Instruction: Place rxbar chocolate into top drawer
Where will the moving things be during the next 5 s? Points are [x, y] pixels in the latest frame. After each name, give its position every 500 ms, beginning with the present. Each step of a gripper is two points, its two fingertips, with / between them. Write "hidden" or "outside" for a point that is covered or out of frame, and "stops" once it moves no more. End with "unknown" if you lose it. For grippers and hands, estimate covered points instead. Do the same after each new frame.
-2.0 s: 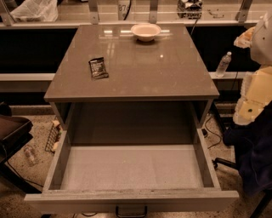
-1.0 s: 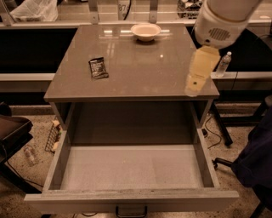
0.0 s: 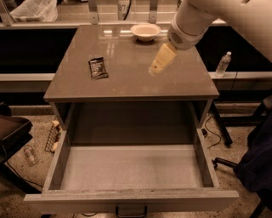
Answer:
robot gripper: [152, 73]/[178, 29] [137, 67]/[170, 30] [131, 65]/[166, 32] [125, 65]/[162, 37] [112, 63]/[156, 43] [101, 62]/[150, 48] [85, 62]/[136, 49] [81, 66]/[129, 53] [87, 71]/[129, 59] [90, 71]/[132, 61] [95, 69]/[129, 62]

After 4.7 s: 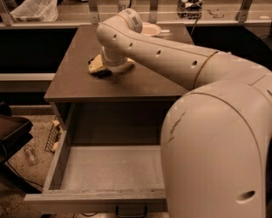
black rxbar chocolate bar: [100, 68] [105, 66] [109, 64] [115, 60] [121, 56] [145, 49] [172, 51] [198, 60] [211, 78] [209, 94] [186, 108]
robot gripper: [91, 71]/[133, 62] [97, 69]/[127, 62] [104, 67]/[121, 63] [110, 63]/[125, 59] [117, 58]/[130, 54] [140, 51]/[152, 47] [166, 52]/[177, 48] [192, 61]/[202, 55] [205, 78]/[212, 72] [203, 95]/[208, 89] [181, 110]/[185, 104]

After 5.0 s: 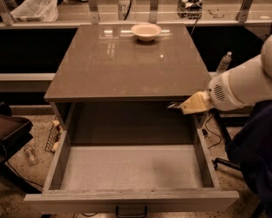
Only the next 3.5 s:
black rxbar chocolate bar: [186, 108] [183, 108] [171, 118] [156, 130] [143, 138] [137, 142] [137, 145] [145, 159]
robot gripper: [181, 110]/[185, 104] [179, 110]/[183, 105] [169, 120]/[172, 115] [154, 133]/[157, 127] [142, 141]/[145, 135] [137, 145]/[140, 139] [135, 146]/[139, 140] [132, 150]/[146, 134]

